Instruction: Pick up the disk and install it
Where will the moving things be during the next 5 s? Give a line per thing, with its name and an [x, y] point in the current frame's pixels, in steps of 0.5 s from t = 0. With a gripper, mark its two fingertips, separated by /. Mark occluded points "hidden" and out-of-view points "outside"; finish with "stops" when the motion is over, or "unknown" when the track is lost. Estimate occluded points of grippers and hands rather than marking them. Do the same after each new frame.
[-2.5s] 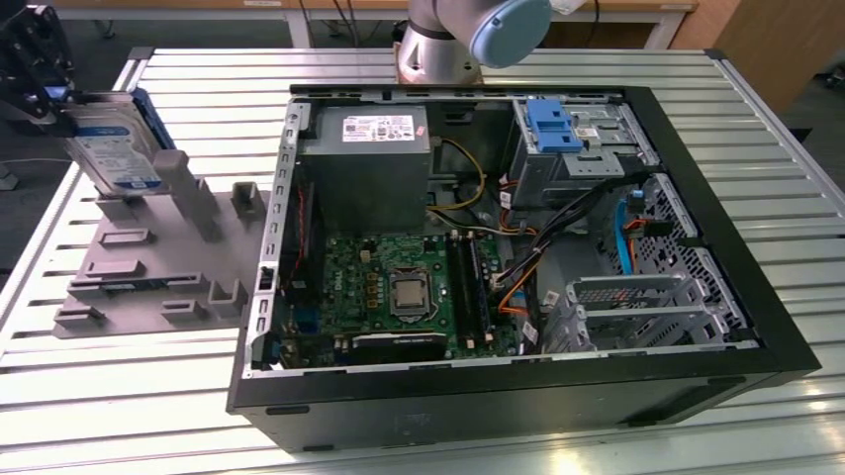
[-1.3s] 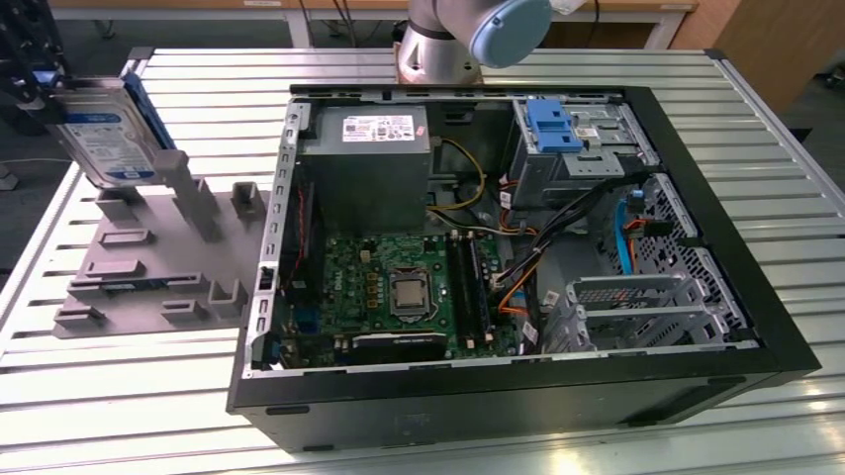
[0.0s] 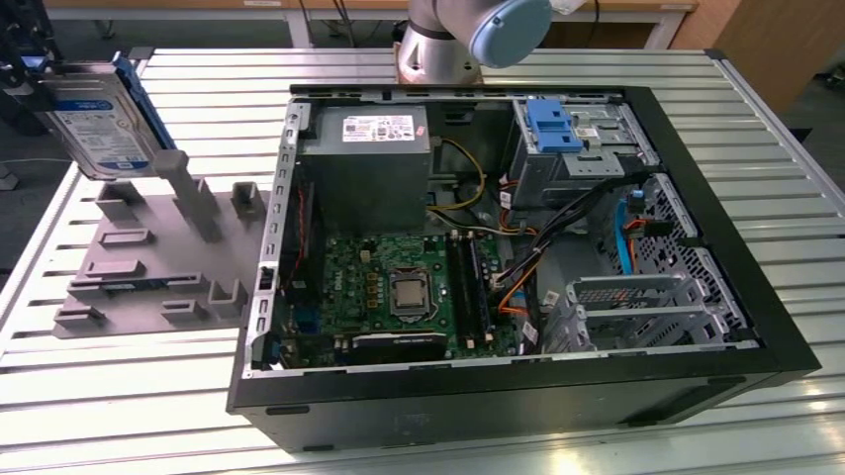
hard disk in blue caddy: [104, 121] [103, 118] [102, 117] [102, 116] [100, 114] [98, 112] [96, 109] [94, 106] [92, 103] [90, 100] [88, 97]
gripper: [62, 93]/[51, 110] [59, 90]/[49, 107] [58, 88]/[48, 105] [58, 88]/[47, 105] [56, 85]/[45, 102] [54, 82]/[42, 99] [52, 79]/[40, 96] [50, 77]/[39, 93] [47, 73]/[36, 90] [44, 69]/[32, 86] [41, 64]/[29, 81]

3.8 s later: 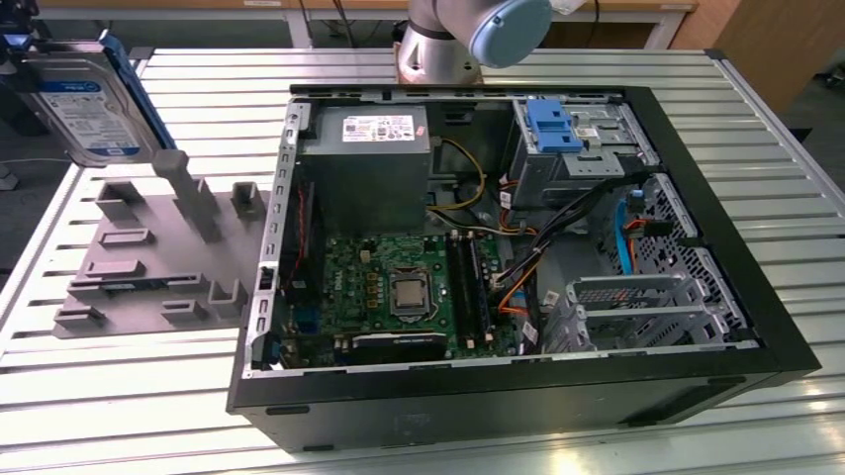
hard disk in blue caddy: [92, 104] [91, 101] [89, 98] [87, 95] [84, 92] [81, 88] [79, 85] [76, 81] [74, 78] [72, 74] [70, 70]
gripper: [48, 75]/[37, 91] [45, 71]/[34, 87] [42, 66]/[31, 83] [39, 62]/[27, 79] [36, 57]/[24, 74] [33, 53]/[20, 70] [30, 49]/[17, 66] [27, 45]/[14, 61] [24, 41]/[11, 57] [21, 36]/[8, 53] [18, 32]/[4, 49]

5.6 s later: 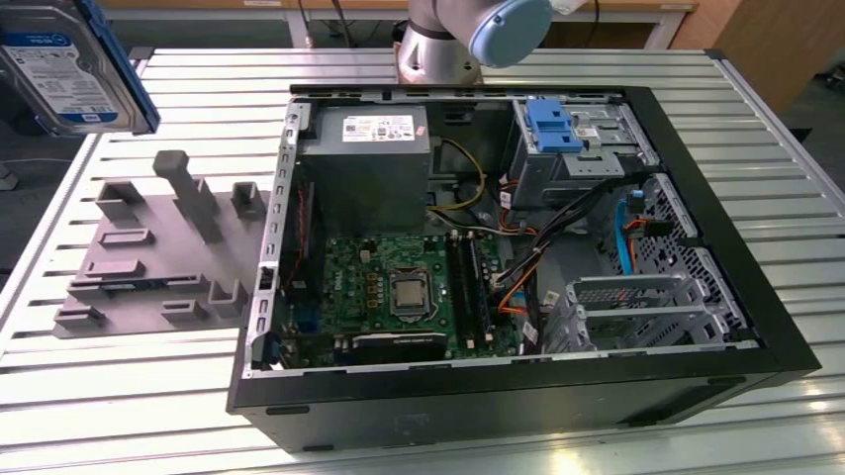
hard disk in blue caddy: [66, 66] [64, 63] [61, 59] [59, 55] [56, 51] [53, 46] [49, 40] [46, 34] [42, 28] [38, 23] [34, 17]
gripper: [15, 28]/[1, 44] [12, 23]/outside [8, 19]/outside [5, 14]/outside [2, 10]/outside outside outside outside outside outside outside

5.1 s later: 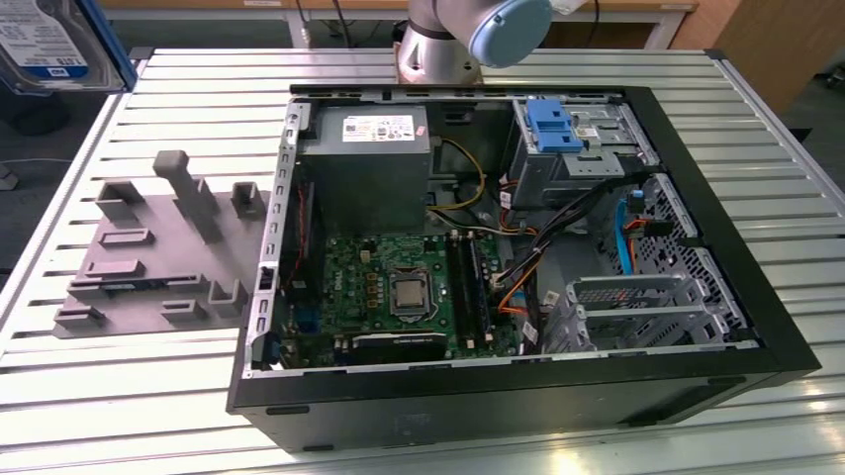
hard disk in blue caddy: [33, 16] [28, 11] [24, 6] [21, 3] [21, 3] [21, 3] [21, 3] [26, 3] [32, 3] [38, 3] [44, 3]

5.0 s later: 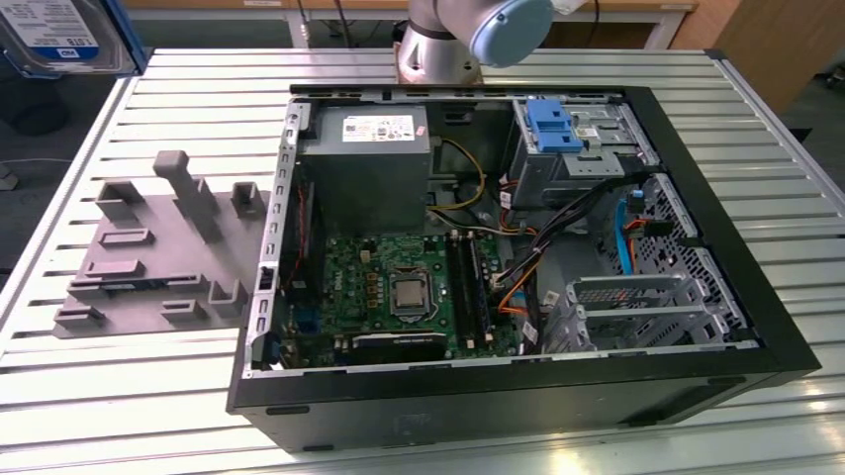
hard disk in blue caddy: [44, 3] [52, 3] [60, 3] [68, 3] [77, 3] [77, 3] [78, 4] [79, 5] [79, 5] [91, 5] [102, 5]

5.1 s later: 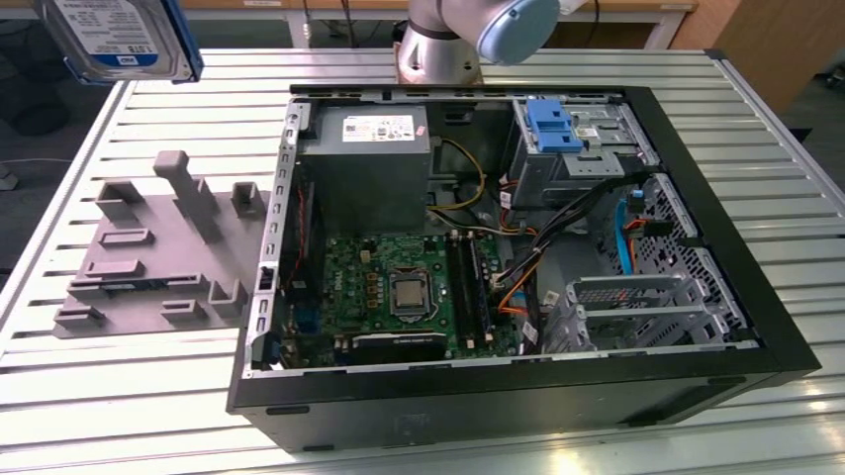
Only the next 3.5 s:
hard disk in blue caddy: [104, 5] [120, 5] [130, 7] [136, 9] [144, 10] [151, 11] [159, 11] [164, 12]

